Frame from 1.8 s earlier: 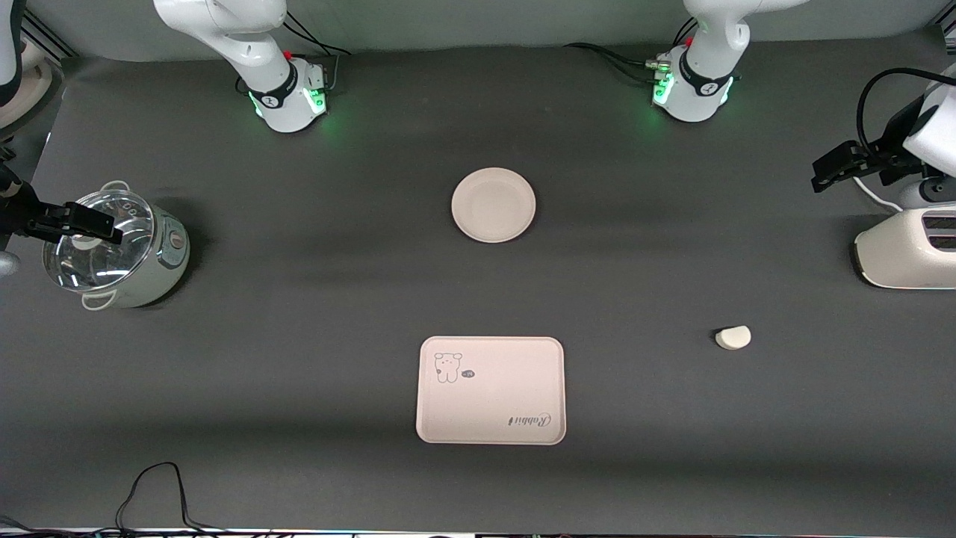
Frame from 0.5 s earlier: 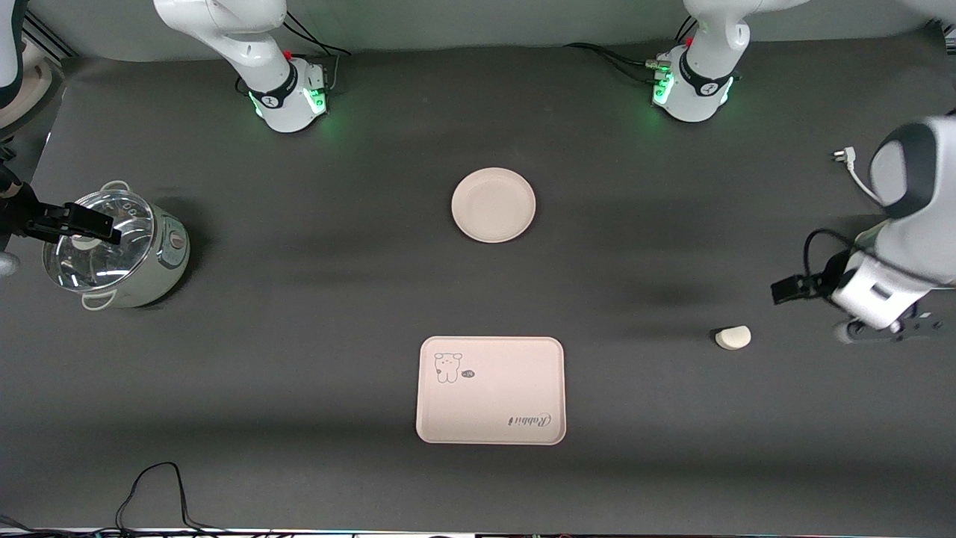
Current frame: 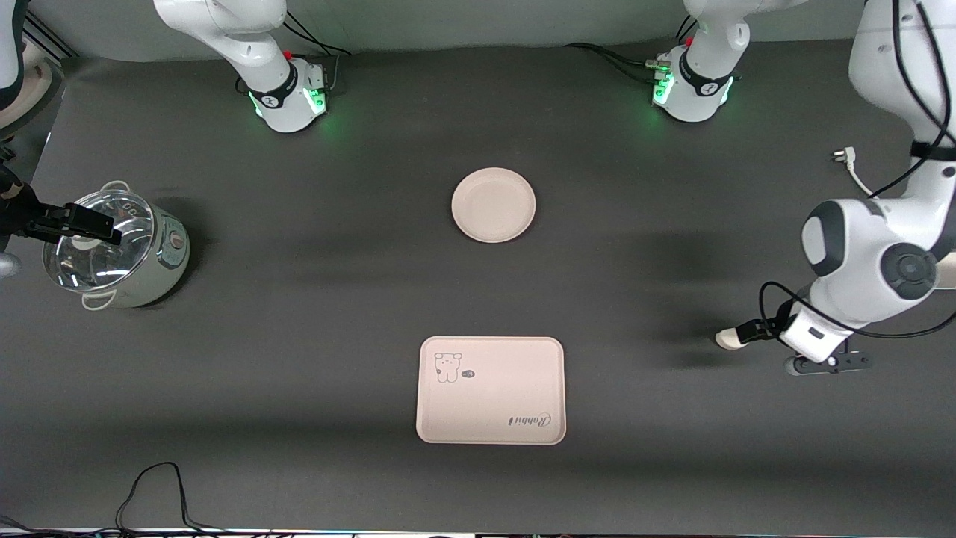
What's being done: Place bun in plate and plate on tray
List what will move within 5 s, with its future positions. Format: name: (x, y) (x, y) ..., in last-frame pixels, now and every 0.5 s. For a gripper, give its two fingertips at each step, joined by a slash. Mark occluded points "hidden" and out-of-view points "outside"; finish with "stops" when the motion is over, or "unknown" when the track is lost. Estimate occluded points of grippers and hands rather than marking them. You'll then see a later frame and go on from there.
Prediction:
white bun: (733, 338) (733, 338) (733, 338) (737, 340) (751, 345) (697, 286) hidden hidden hidden hidden hidden
robot's left gripper: (743, 339)/(787, 335) (721, 337)/(761, 334) (717, 336)/(754, 333) (724, 337)/(737, 336) (738, 340)/(751, 338) (691, 286)/(707, 281) (576, 215)/(592, 209) (494, 201)/(510, 195) (488, 203)/(502, 198) (485, 203)/(505, 195) (478, 206)/(512, 193)

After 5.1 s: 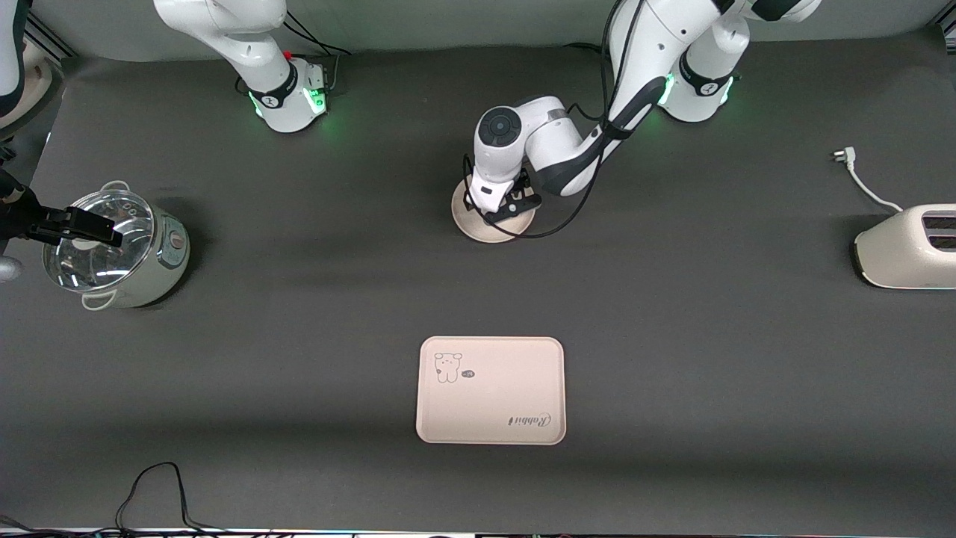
robot's left gripper: (478, 207)/(512, 194) (484, 220)/(520, 202) (548, 263)/(586, 236) (694, 296)/(742, 272) (789, 276)/(847, 257) (840, 251)/(905, 236) (854, 223)/(918, 215) (830, 215)/(893, 209) (837, 205)/(902, 200) (825, 206)/(889, 201) (820, 207)/(885, 203)
robot's right gripper: (61, 239)/(118, 241) (61, 239)/(118, 241) (67, 240)/(122, 241) (147, 224)/(202, 225) (315, 158)/(370, 161) (383, 120)/(438, 114) (396, 137)/(443, 127) (415, 178)/(456, 171) (424, 205)/(461, 200) (432, 216)/(467, 212) (431, 216)/(466, 212)

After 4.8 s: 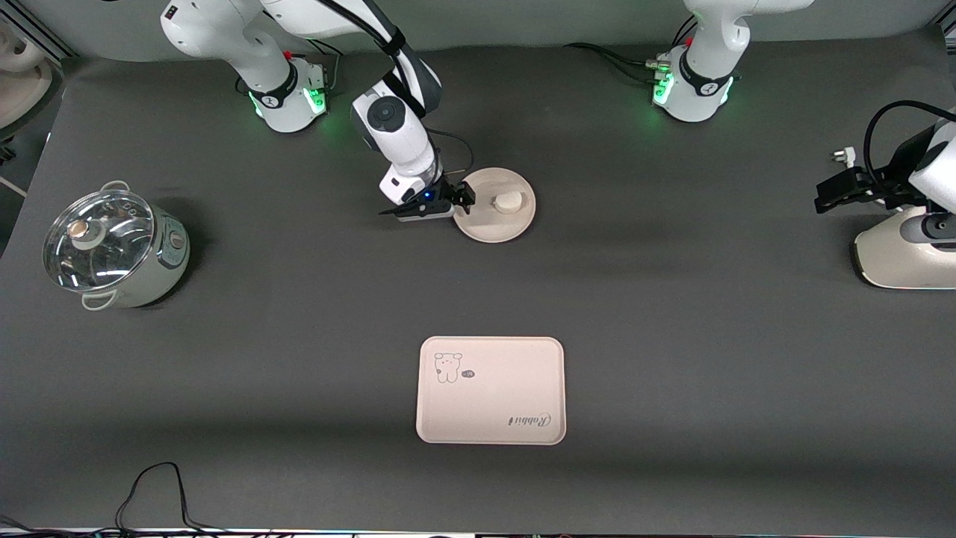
white bun: (509, 202) (509, 202) (509, 202) (509, 204) (511, 219) (518, 212) (524, 189) (521, 209) (523, 298) (528, 363) (521, 383)
round beige plate: (493, 205) (493, 205) (493, 205) (493, 206) (494, 214) (498, 211) (504, 191) (499, 211) (499, 298) (504, 361) (498, 380)
robot's left gripper: (820, 207)/(884, 203) (820, 208)/(885, 204) (821, 208)/(885, 204) (824, 212)/(889, 207) (826, 213)/(891, 209) (829, 218)/(894, 214) (826, 220)/(890, 216) (828, 222)/(893, 218) stops
robot's right gripper: (432, 216)/(466, 212) (430, 216)/(465, 213) (436, 216)/(465, 213) (447, 217)/(457, 216) (452, 217)/(455, 216) (457, 213)/(459, 213) (456, 188)/(458, 188) (450, 211)/(452, 211) (447, 300)/(449, 300) (451, 356)/(453, 356) (449, 378)/(451, 378)

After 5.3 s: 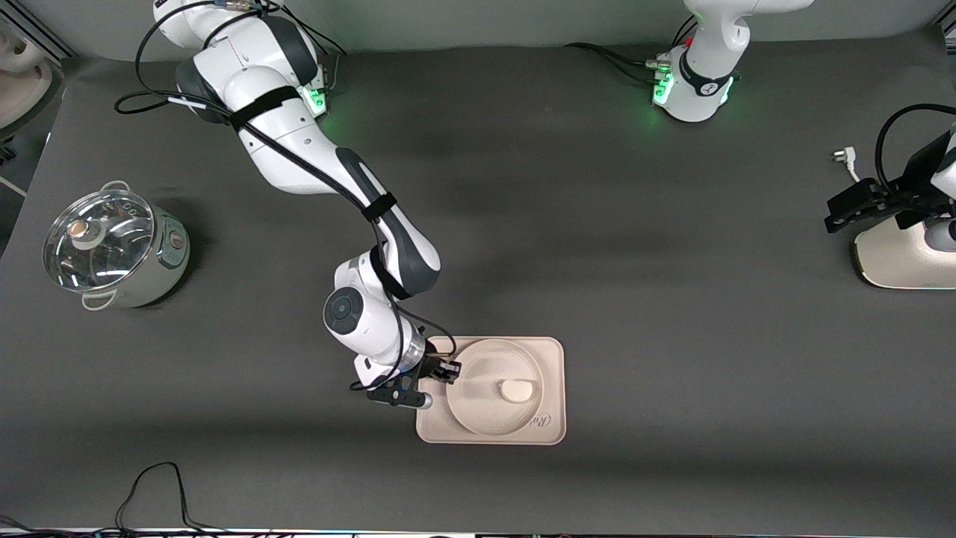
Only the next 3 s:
robot's right gripper: (449, 381)/(451, 381) (443, 383)/(457, 385) (418, 359)/(458, 363) (286, 297)/(333, 300) (135, 235)/(192, 229) (77, 230)/(135, 226) (78, 230)/(135, 226)

